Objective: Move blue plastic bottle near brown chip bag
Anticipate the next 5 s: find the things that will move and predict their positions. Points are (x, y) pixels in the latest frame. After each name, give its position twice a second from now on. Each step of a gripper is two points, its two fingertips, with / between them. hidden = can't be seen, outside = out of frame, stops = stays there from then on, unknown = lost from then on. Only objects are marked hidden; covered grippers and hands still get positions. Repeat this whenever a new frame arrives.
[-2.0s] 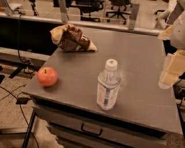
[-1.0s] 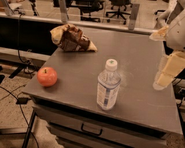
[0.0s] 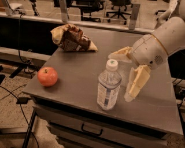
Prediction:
clear plastic bottle with blue label: (109, 86) (108, 85) (106, 83) (104, 81) (103, 81) (106, 76) (109, 72) (118, 67) (119, 72) stops
robot gripper: (109, 57)/(127, 100) (108, 59)/(123, 96) (107, 66)/(112, 87) (105, 66)/(110, 86) (103, 67)/(108, 86) (107, 62)/(111, 81) (110, 57)/(114, 77) (121, 49)/(124, 71) (123, 40)/(127, 68) (122, 40)/(129, 65) (123, 32)/(138, 73)

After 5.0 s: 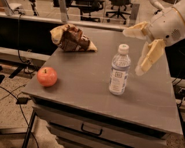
clear plastic bottle with blue label: (120, 71) (120, 72) (119, 71) (118, 68) (115, 66) (110, 62) (103, 53) (102, 52) (103, 47) (106, 34) (110, 27)
robot gripper: (123, 32)/(138, 73) (122, 34)/(136, 72) (120, 40)/(128, 65) (119, 45)/(123, 57) (117, 43)/(120, 55) (113, 38)/(115, 50) (104, 27)/(107, 40) (103, 26)/(105, 40) (104, 21)/(106, 35) (107, 10)/(110, 20) (112, 3)/(114, 12)

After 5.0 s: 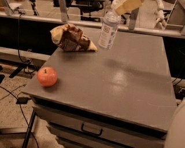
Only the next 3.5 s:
clear plastic bottle with blue label: (110, 27) (116, 31) (113, 36) (108, 40) (105, 40) (103, 40) (102, 41) (102, 41)
robot gripper: (112, 3)/(114, 12) (118, 10)/(121, 17) (115, 16)/(117, 23) (110, 20)/(111, 26) (107, 20)/(108, 26) (104, 21)/(105, 27) (103, 22)/(103, 30) (104, 20)/(103, 31)

